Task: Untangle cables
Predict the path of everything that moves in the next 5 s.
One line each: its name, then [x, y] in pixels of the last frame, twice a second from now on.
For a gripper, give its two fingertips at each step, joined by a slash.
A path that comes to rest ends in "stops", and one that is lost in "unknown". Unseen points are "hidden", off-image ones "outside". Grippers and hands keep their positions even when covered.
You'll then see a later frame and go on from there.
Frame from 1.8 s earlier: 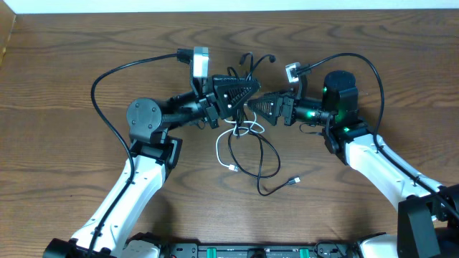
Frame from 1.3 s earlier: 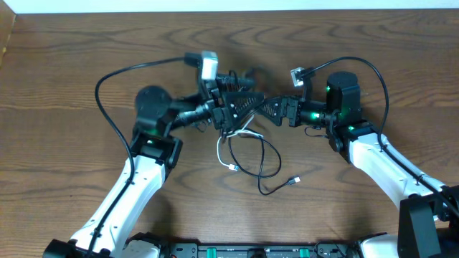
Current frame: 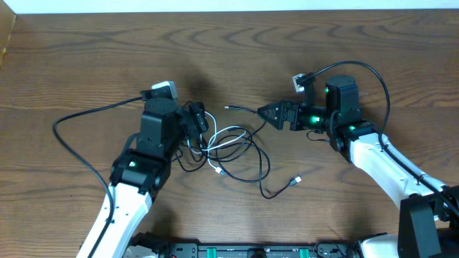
white cable: [213, 142] [212, 140] [204, 138] [204, 139] [204, 140] [203, 139] [203, 139] [203, 139] [204, 140] [201, 135] [188, 110]
short black cable: [215, 136] [212, 138] [206, 139] [203, 140] [202, 141] [204, 142] [204, 142] [204, 142] [204, 142] [205, 137] [206, 119]
robot's left gripper: [174, 112]/[202, 105] [161, 117]/[192, 126] [136, 133]/[165, 144] [133, 121]/[163, 126] [173, 117]/[200, 121] [163, 114]/[188, 123] [162, 119]/[186, 127] [165, 122]/[186, 131] [174, 122]/[187, 127] [182, 121]/[183, 122] [162, 63]/[164, 64]

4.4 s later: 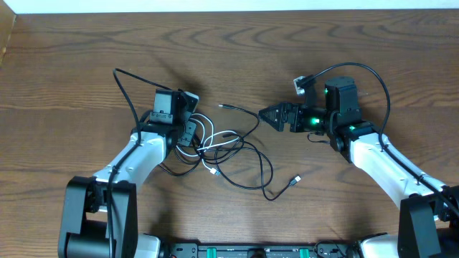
white cable: [204, 140] [192, 115] [171, 90] [154, 87] [138, 87] [136, 86] [172, 93] [193, 102] [211, 110] [216, 105] [268, 76]
long black cable: [229, 160] [229, 150] [226, 149] [224, 151] [222, 153] [220, 155] [222, 154] [224, 154] [224, 154] [226, 154] [238, 150]
short black cable: [204, 141] [208, 122] [196, 109] [195, 109] [194, 108] [194, 109] [194, 109] [194, 109] [194, 109] [197, 109] [211, 106]
robot's left gripper: [182, 124]/[183, 124] [170, 74]/[172, 75] [131, 56]/[133, 56] [110, 54]/[112, 55] [62, 71]/[65, 71] [75, 61]/[78, 61] [139, 59]/[141, 60] [178, 71]/[180, 72] [191, 76]/[193, 78] [179, 66]/[205, 88] [184, 75]/[216, 102]
robot's right gripper: [260, 113]/[279, 114] [260, 113]/[279, 114] [261, 113]/[280, 114] [261, 113]/[280, 114] [261, 115]/[280, 115] [254, 108]/[264, 86] [242, 118]/[245, 79] [226, 126]/[228, 87] [214, 122]/[218, 98] [219, 106]/[219, 106] [289, 53]/[289, 53]

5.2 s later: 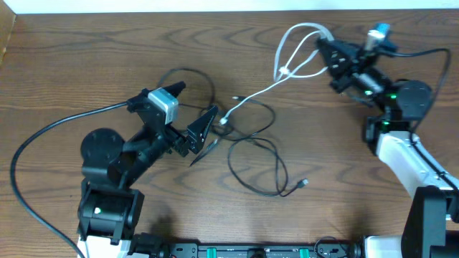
white cable: [293, 62] [328, 63] [331, 95] [392, 64] [407, 47] [379, 33] [369, 36] [455, 97] hidden hidden hidden
long black cable: [244, 148] [286, 138] [285, 136] [310, 141] [345, 148] stops
short black cable: [217, 105] [267, 95] [267, 94] [300, 97] [347, 101] stops
robot's left gripper: [187, 84]/[217, 107] [194, 99]/[220, 111] [201, 108]/[225, 116] [201, 108]/[225, 116] [206, 106]/[231, 116] [247, 104]/[269, 122] [249, 113]/[270, 130] stops
robot's right gripper: [324, 41]/[324, 41] [349, 49]/[349, 49] [360, 80]/[360, 80] [454, 45]/[454, 45] [437, 40]/[437, 40] [378, 15]/[378, 15] [407, 12]/[407, 12] outside outside outside outside

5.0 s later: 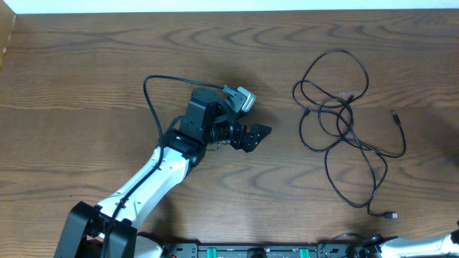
robot's left gripper: [248, 113]/[270, 130] [248, 113]/[270, 130] [248, 113]/[270, 130] [248, 113]/[270, 130] [225, 108]/[252, 121] [218, 106]/[246, 117] stops
robot's right gripper: outside outside outside [427, 102]/[449, 123] [354, 121]/[376, 137] [344, 141]/[370, 158] [343, 150]/[368, 169] [351, 128]/[351, 128] [322, 72]/[322, 72] [335, 110]/[362, 132] [346, 133]/[372, 157]

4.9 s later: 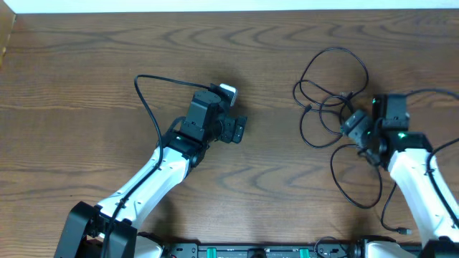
long black cable: [351, 151] [351, 151] [347, 138] [343, 124] [328, 108] stops
short black cable: [345, 97] [345, 97] [342, 77] [340, 57] [321, 57] [323, 50] [335, 48] [348, 47] [334, 47] [327, 46] [323, 45]
robot's left gripper: [217, 107]/[245, 119] [217, 108]/[245, 119] [217, 108]/[245, 119] [217, 108]/[245, 119] [217, 108]/[245, 119] [217, 108]/[245, 119] [217, 108]/[245, 119] [256, 93]/[279, 112] [287, 104]/[302, 126] [315, 60]/[329, 84] [339, 75]/[350, 101]
robot's right gripper: [348, 124]/[375, 148] [359, 134]/[374, 150] [365, 115]/[365, 115] [354, 16]/[354, 16] outside outside outside outside outside outside outside

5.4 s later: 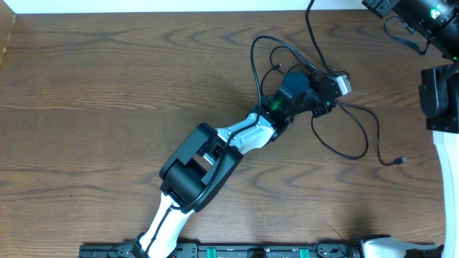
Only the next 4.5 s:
short black cable: [321, 44] [313, 28] [302, 28] [287, 62] [267, 73] [258, 72] [249, 72] [232, 88] [210, 110] [210, 109]
robot's left gripper: [347, 84]/[348, 85] [333, 57]/[334, 58] [270, 7]/[271, 8] [272, 14]/[273, 15] [271, 15]/[272, 16] [277, 18]/[278, 19] [282, 20]/[283, 21] [283, 19]/[284, 20] [276, 18]/[277, 19] [267, 18]/[268, 19]
robot's right gripper: outside outside outside [315, 27]/[315, 27] [278, 42]/[278, 42] [266, 43]/[266, 43] [264, 41]/[264, 41] [262, 39]/[264, 35] [259, 49]/[267, 28] [262, 43]/[264, 36]

